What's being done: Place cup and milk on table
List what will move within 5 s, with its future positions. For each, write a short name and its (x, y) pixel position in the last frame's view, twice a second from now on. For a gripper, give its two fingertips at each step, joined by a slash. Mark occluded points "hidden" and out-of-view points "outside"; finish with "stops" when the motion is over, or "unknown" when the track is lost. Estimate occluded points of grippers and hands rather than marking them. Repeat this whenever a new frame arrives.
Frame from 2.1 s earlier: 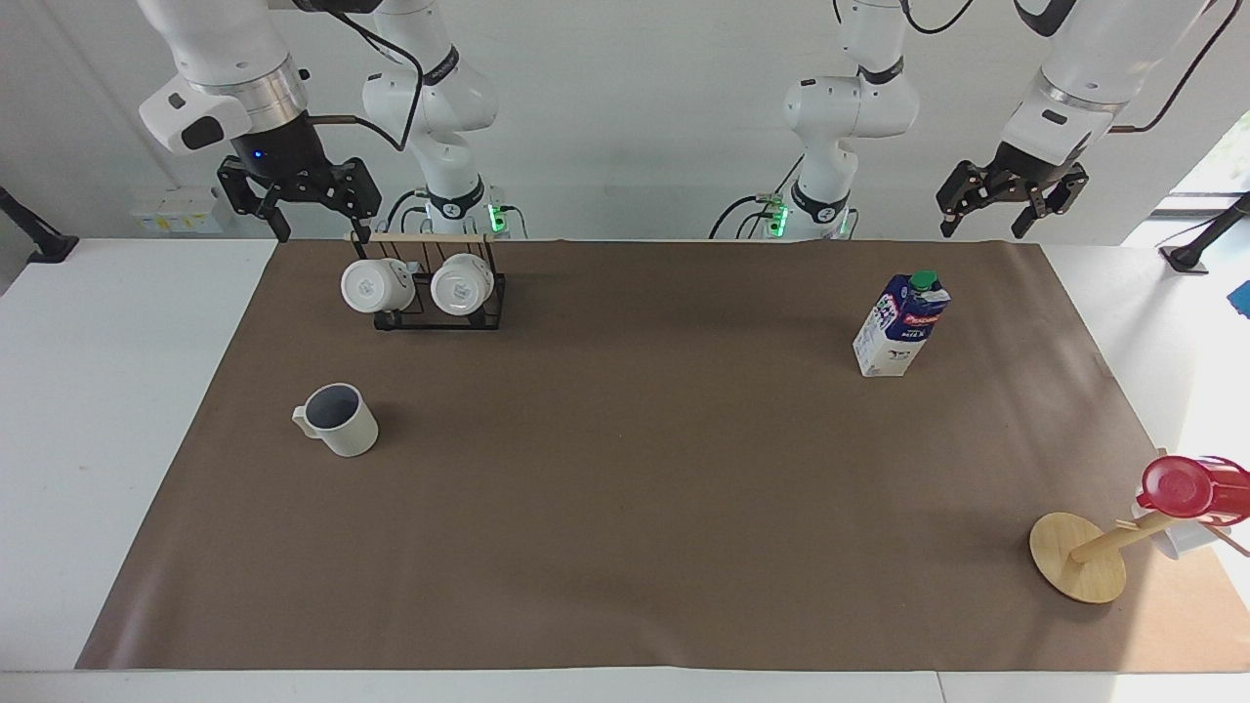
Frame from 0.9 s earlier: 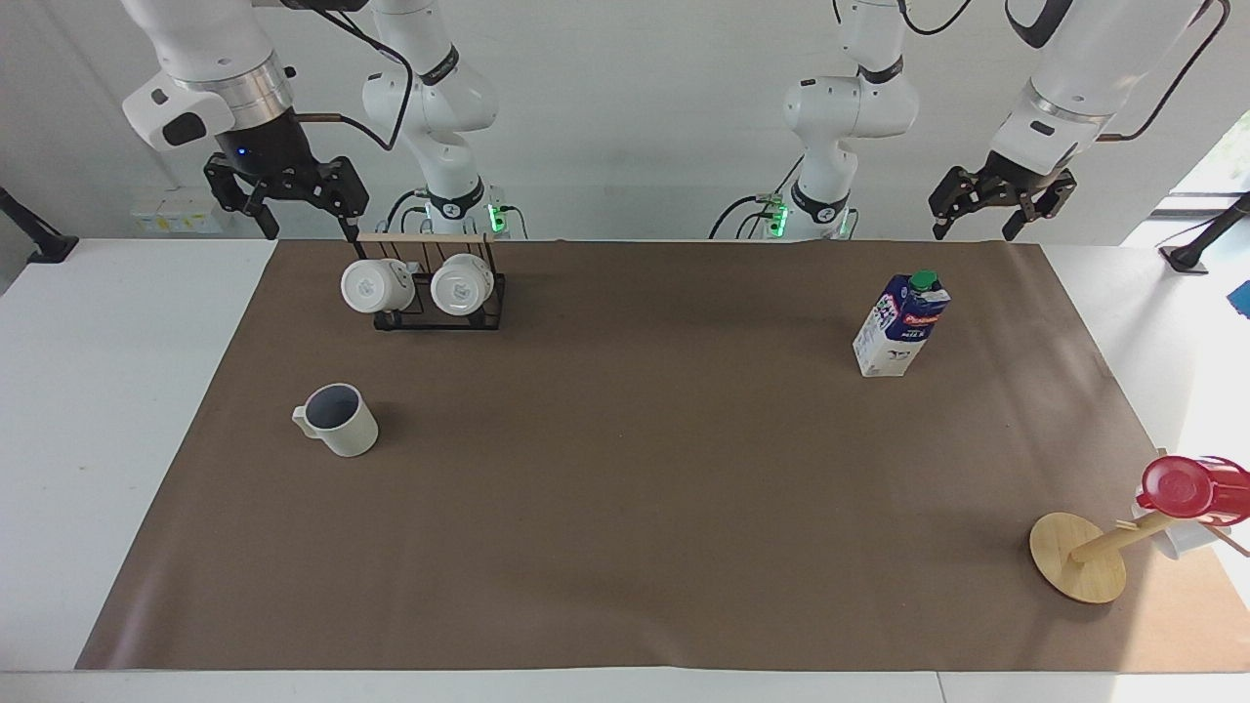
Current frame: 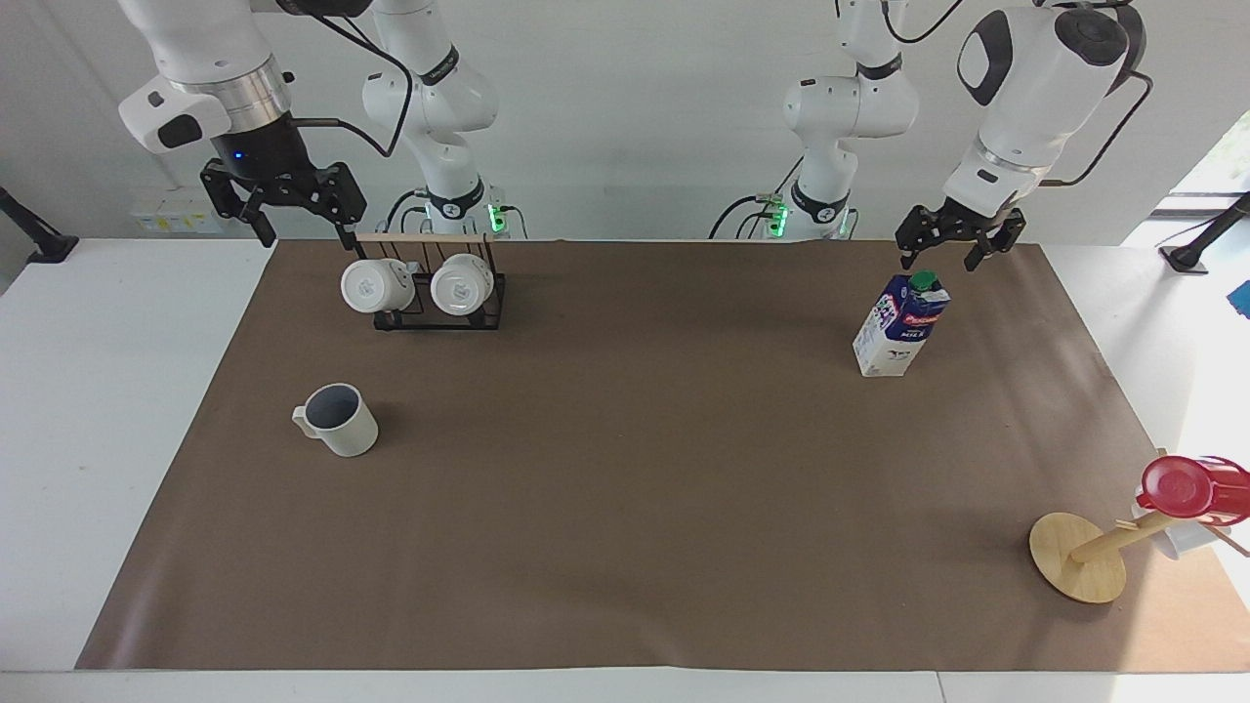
white mug with dark interior: (338, 420) (338, 420) (338, 420) (338, 420) (338, 420) (338, 420) (338, 420) (336, 420) (343, 417) (389, 407) (471, 391)
robot's left gripper: (909, 265)/(968, 267) (907, 265)/(966, 266) (906, 266)/(965, 267) (904, 266)/(962, 268) (898, 275)/(955, 276) (888, 288)/(944, 289) (884, 296)/(940, 300) (890, 296)/(942, 300) (896, 299)/(939, 302) stops
robot's right gripper: (272, 241)/(347, 244) (271, 273)/(346, 276) (286, 327)/(357, 330) (300, 364)/(365, 367) (318, 387)/(377, 389) (331, 404)/(384, 405) (337, 416)/(381, 416) (358, 419)/(364, 419) (362, 416)/(364, 416) (410, 407)/(412, 407) (501, 391)/(504, 391)

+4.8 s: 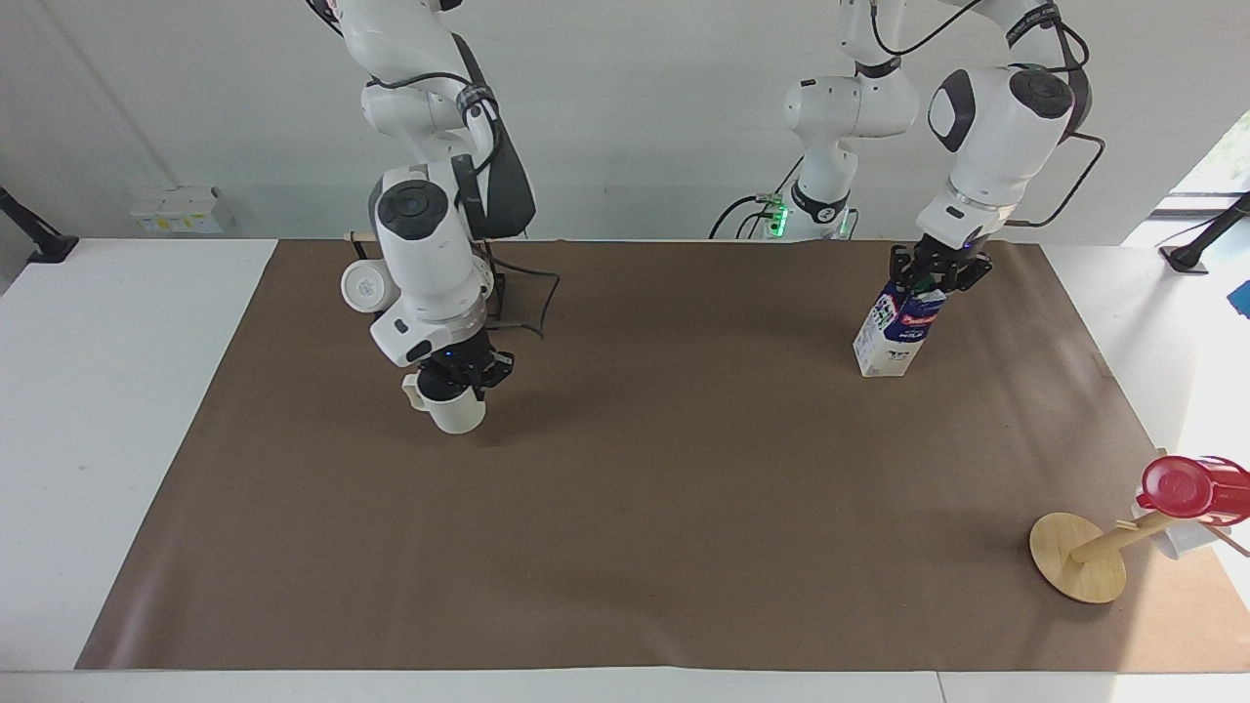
white mug with dark interior: (447, 398) (524, 375) (583, 355) (607, 355) stops
blue and white milk carton: (900, 326) (911, 328) (925, 320) (924, 310) (900, 306) (855, 301) (793, 298) (741, 310) (713, 320) (701, 324) (701, 324)
robot's left gripper: (902, 301)/(932, 303) (913, 300)/(941, 302) (932, 289)/(959, 291) (931, 280)/(958, 281) (910, 278)/(937, 278) (863, 273)/(888, 271) (789, 264)/(813, 262) (730, 286)/(754, 284) (704, 299)/(727, 298) (695, 299)/(726, 298) (688, 284)/(742, 281)
robot's right gripper: (478, 396)/(480, 396) (551, 376)/(554, 376) (612, 355)/(615, 355) (633, 357)/(635, 357) (626, 353)/(655, 356) (585, 343)/(642, 350) (487, 309)/(547, 320) (389, 283)/(451, 294) (358, 273)/(422, 284) (340, 261)/(408, 269) (335, 262)/(404, 271)

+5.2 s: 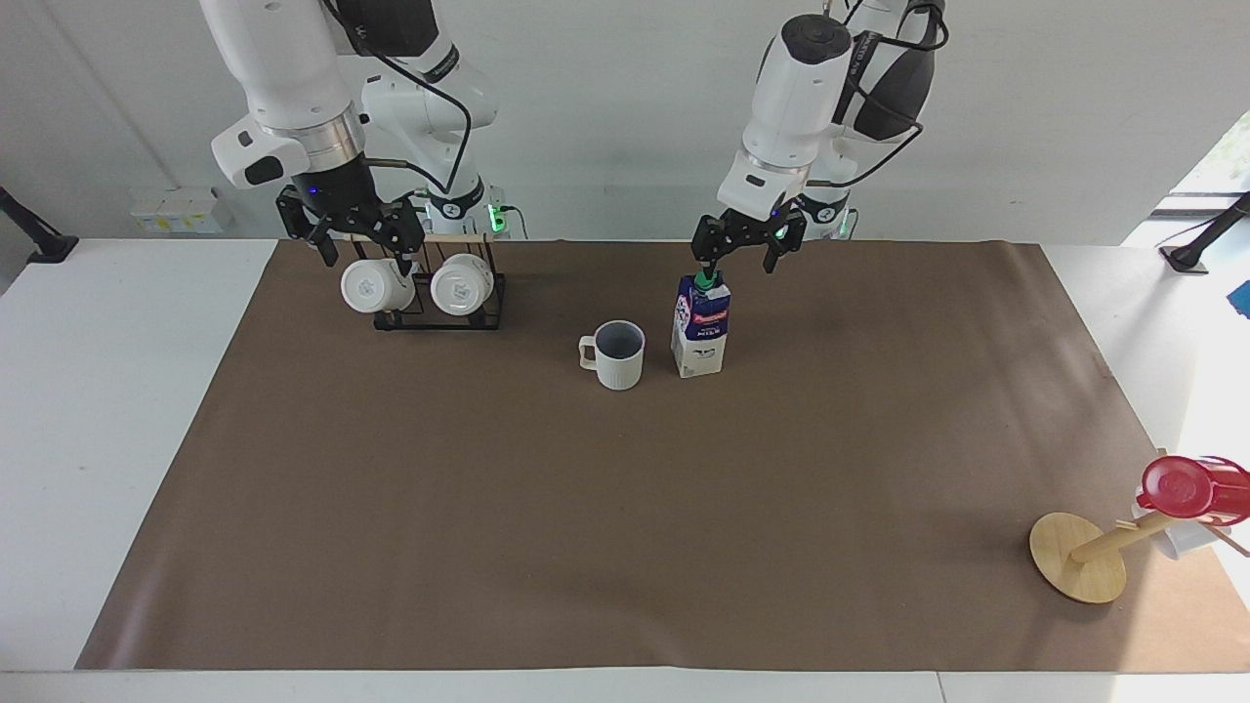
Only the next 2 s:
robot's left gripper: (710, 276)/(765, 270) (811, 258)/(871, 254) (879, 248)/(943, 249) (900, 240)/(965, 240) (922, 240)/(987, 240)

